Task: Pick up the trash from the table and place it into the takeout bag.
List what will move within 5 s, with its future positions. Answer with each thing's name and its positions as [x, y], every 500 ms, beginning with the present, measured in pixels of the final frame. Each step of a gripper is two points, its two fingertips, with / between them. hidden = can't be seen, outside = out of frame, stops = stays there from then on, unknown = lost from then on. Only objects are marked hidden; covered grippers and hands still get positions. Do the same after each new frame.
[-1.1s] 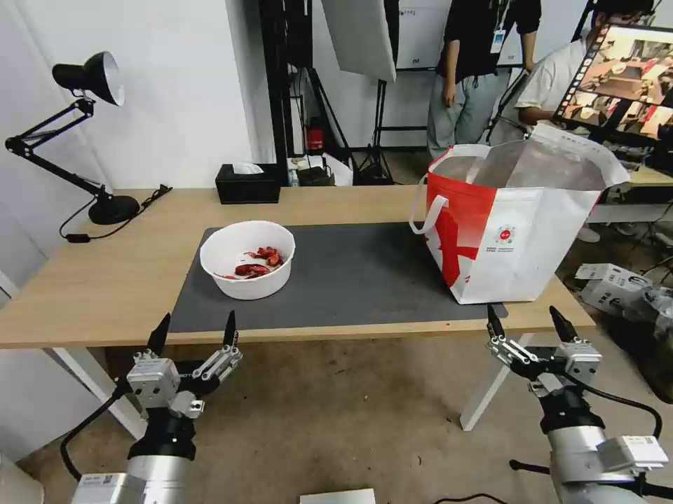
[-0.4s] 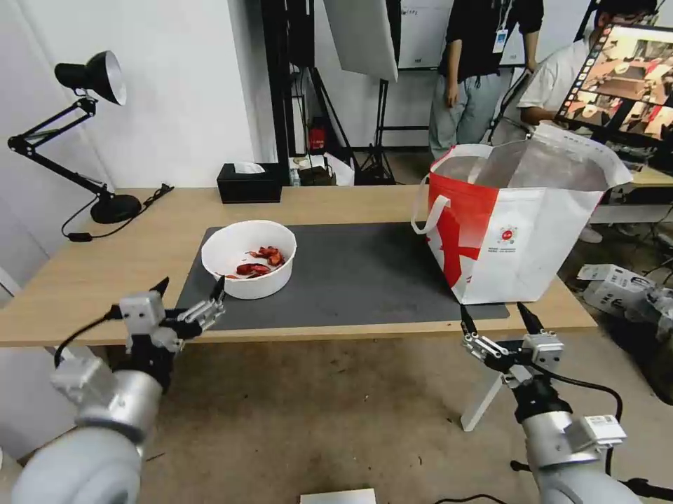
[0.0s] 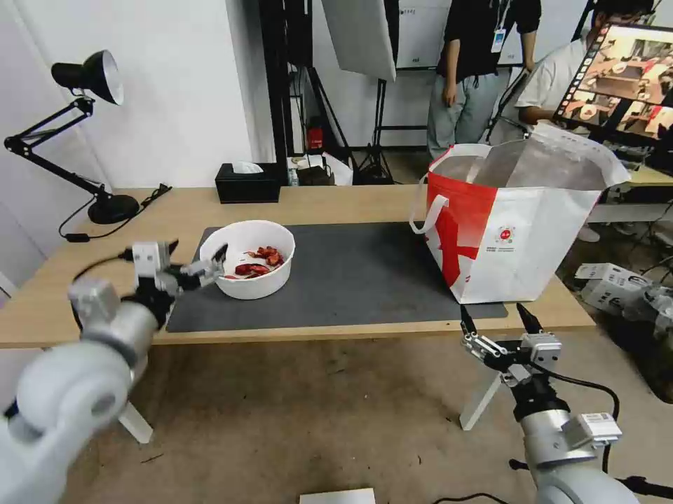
white bowl with crayfish shells: [247, 259] [247, 259] [247, 259] [247, 259] [247, 259] [283, 220] [318, 181] [392, 136] [478, 104] [510, 113] [517, 139]
robot's left gripper: [175, 241]/[226, 243] [173, 230]/[218, 230] [189, 240]/[230, 241] [191, 253]/[227, 255] [204, 256]/[220, 257] [214, 243]/[214, 243] [253, 188]/[253, 187] [345, 110]/[345, 110] [411, 80]/[412, 80] [451, 87]/[452, 87] [469, 118]/[469, 118]
robot's right gripper: [519, 306]/[464, 307] [517, 308]/[463, 308] [517, 309]/[463, 309] [514, 311]/[461, 310] [513, 312]/[460, 311] [513, 312]/[460, 311] [511, 313]/[458, 313] [506, 314]/[453, 314] [503, 317]/[451, 316] [500, 321]/[447, 320] [494, 323]/[442, 322]

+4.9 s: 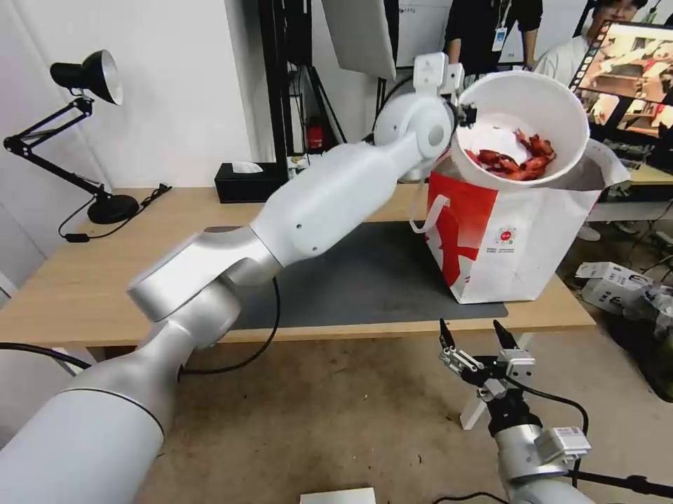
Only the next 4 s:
white bowl with crayfish shells: [518, 130] [510, 176] hidden hidden hidden hidden hidden hidden hidden
robot's left gripper: [464, 110]/[464, 110] [461, 128]/[482, 128] [432, 118]/[483, 116] [317, 135]/[368, 134] [166, 195]/[224, 199] [122, 324]/[185, 317] [145, 333]/[207, 326] [146, 332]/[207, 325] unknown
robot's right gripper: [495, 323]/[443, 321] [489, 326]/[437, 324] [489, 322]/[437, 321] [489, 319]/[437, 318] [487, 318]/[435, 318] [525, 307]/[465, 306] [536, 303]/[472, 303] [536, 303]/[472, 303] unknown

